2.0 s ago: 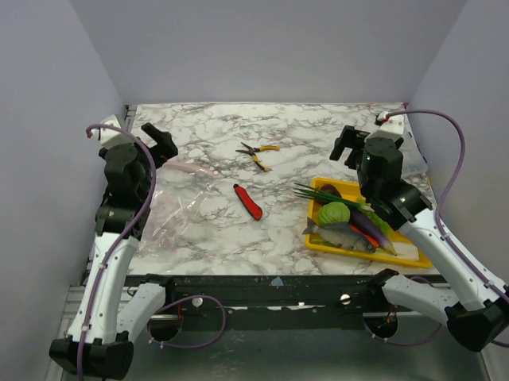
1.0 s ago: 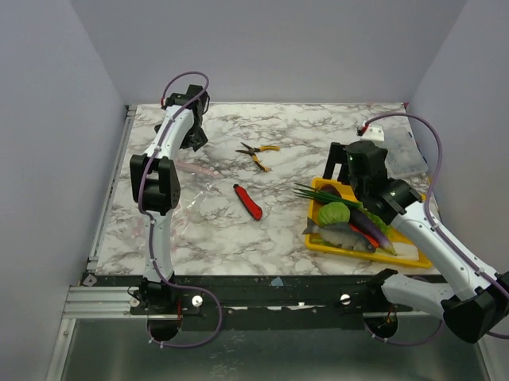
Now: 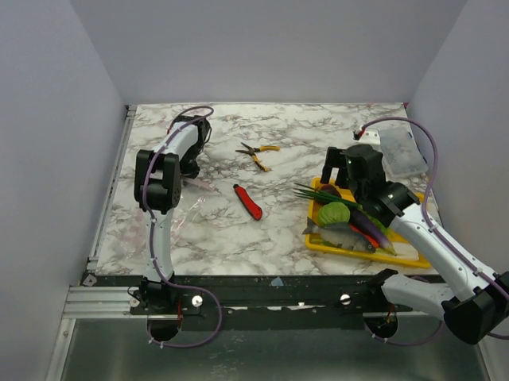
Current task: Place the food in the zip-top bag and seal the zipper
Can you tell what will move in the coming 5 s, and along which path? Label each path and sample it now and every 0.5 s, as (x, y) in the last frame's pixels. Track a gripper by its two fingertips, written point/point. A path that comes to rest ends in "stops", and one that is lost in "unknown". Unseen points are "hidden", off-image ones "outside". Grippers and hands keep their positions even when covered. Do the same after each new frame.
clear zip-top bag: (165, 216) (169, 208) (183, 208) (188, 206) stops
green cabbage: (334, 215) (334, 215) (334, 215) (334, 215) (334, 215) (334, 215) (334, 215) (334, 215) (333, 215) (332, 216) (339, 203)
robot's left gripper: (176, 186)/(183, 185) (180, 180)/(180, 180) (206, 190)/(206, 190) (209, 195)/(209, 195) (206, 191)/(206, 191) (200, 189)/(200, 189) (197, 190)/(197, 190) (197, 191)/(197, 191) (200, 192)/(200, 192) stops
robot's right gripper: (325, 167)/(355, 171) (314, 173)/(341, 178) (248, 199)/(269, 204) (220, 189)/(237, 195) (218, 202)/(218, 202) (227, 205)/(227, 205) (216, 199)/(235, 198) (295, 182)/(320, 191) (332, 197)/(357, 210) (333, 205)/(346, 212) (344, 191)/(353, 196)

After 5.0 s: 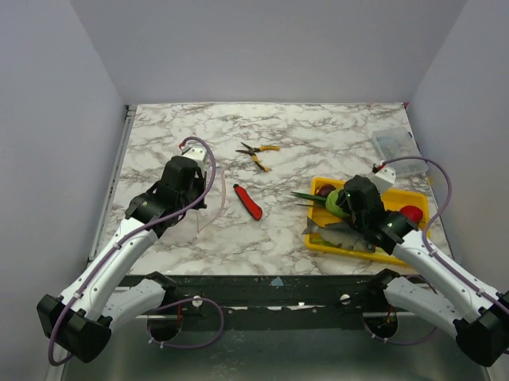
green cabbage: (340, 203) (279, 192) (248, 197) (220, 204) (204, 214) hidden hidden hidden hidden hidden hidden
robot's right gripper: (344, 191)/(353, 196) (281, 183)/(288, 185) (229, 188)/(233, 189) (223, 193)/(229, 196) (213, 190)/(232, 196) (229, 185)/(250, 188) (313, 204)/(333, 214) (335, 194)/(359, 207) (325, 172)/(349, 182) (320, 183)/(341, 189) (321, 188)/(340, 193)

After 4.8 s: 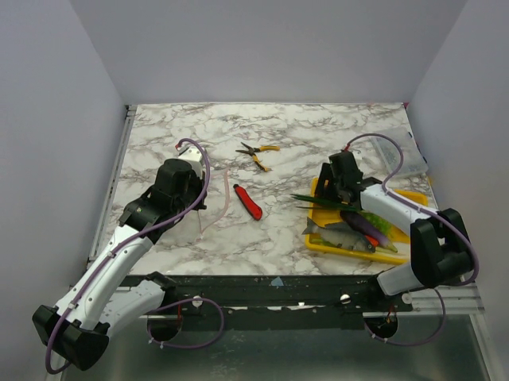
dark red round fruit: (328, 194) (330, 185) (301, 188) (260, 197) (230, 199) (206, 206) (181, 220) stops
robot's right gripper: (320, 189)/(342, 194) (323, 184)/(340, 189) (321, 180)/(332, 186) (269, 192)/(273, 191) (230, 190)/(233, 190) (221, 189)/(232, 189) (224, 187)/(238, 186) (294, 184)/(312, 192) (310, 208)/(337, 214) (315, 206)/(343, 201) (318, 200)/(345, 188)

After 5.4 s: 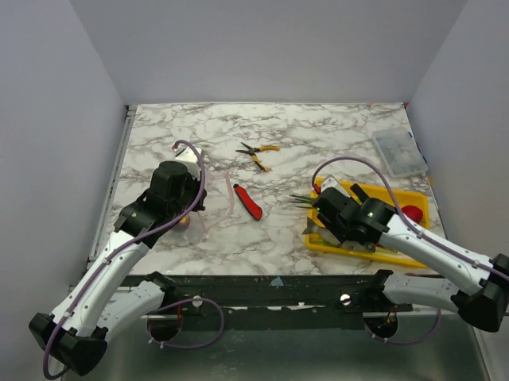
dark red round fruit: (182, 221) (184, 221) (182, 221) (182, 221) (182, 221) (182, 221) (181, 221) (181, 221) (182, 221) (187, 221) (193, 222)
gray fish: (340, 236) (340, 236) (340, 236) (338, 234) (337, 233) (337, 233) (337, 233) hidden hidden (288, 187) (228, 178)
green onion: (340, 206) (340, 206) (340, 206) (340, 206) (340, 206) (340, 206) (340, 206) (340, 202) (340, 196) (340, 193) (340, 192)
red tomato: (410, 216) (410, 216) (410, 216) (410, 216) (410, 216) (410, 216) (410, 216) (410, 215) (406, 213) (401, 208) (401, 208)
robot's right gripper: (345, 226)/(368, 209) (341, 234)/(359, 214) (326, 241)/(341, 220) (327, 237)/(337, 221) (336, 213)/(336, 213) (329, 227)/(340, 214) (337, 239)/(350, 219) (342, 227)/(344, 225) (346, 222)/(347, 221) (291, 187)/(293, 185) (224, 192)/(227, 188)

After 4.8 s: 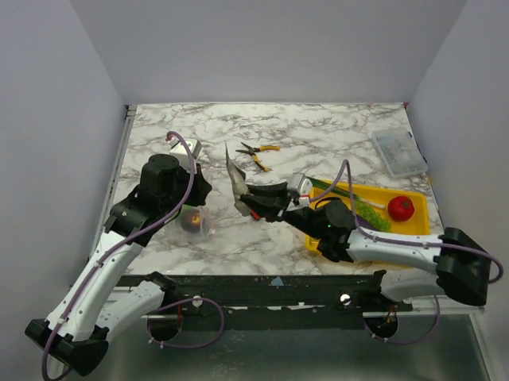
dark red round fruit: (192, 221) (196, 224) (189, 226) (182, 227) stops
gray fish: (238, 181) (208, 172) (202, 199) (194, 223) stops
purple eggplant: (363, 225) (362, 225) (362, 225) (362, 225) hidden hidden hidden hidden (365, 228) (363, 226) (342, 169)
robot's left gripper: (212, 186)/(212, 186) (206, 185)/(206, 185) (205, 185)/(205, 185) (203, 183)/(203, 183) (199, 179)/(199, 179) (199, 185)/(199, 185) stops
robot's right gripper: (240, 190)/(241, 187) (209, 183)/(213, 179) (211, 189)/(236, 165) (212, 189)/(234, 163) (264, 181)/(294, 175) (325, 191)/(352, 201) (332, 200)/(359, 210) (333, 205)/(359, 196) (348, 223)/(366, 210) (346, 219)/(355, 212) (335, 171)/(348, 165)

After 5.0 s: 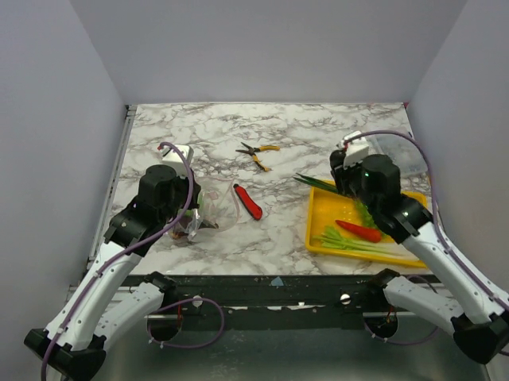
purple eggplant: (342, 169) (265, 176) (225, 190) (212, 214) (209, 217) stops
robot's right gripper: (335, 170)/(348, 164) (264, 180)/(268, 167) (221, 200)/(223, 183) (213, 208)/(224, 175) (234, 180)/(255, 155) (296, 206)/(320, 184) (334, 217)/(353, 197) (348, 233)/(364, 213) (347, 233)/(357, 219) (346, 229)/(351, 221) (347, 222)/(349, 218)

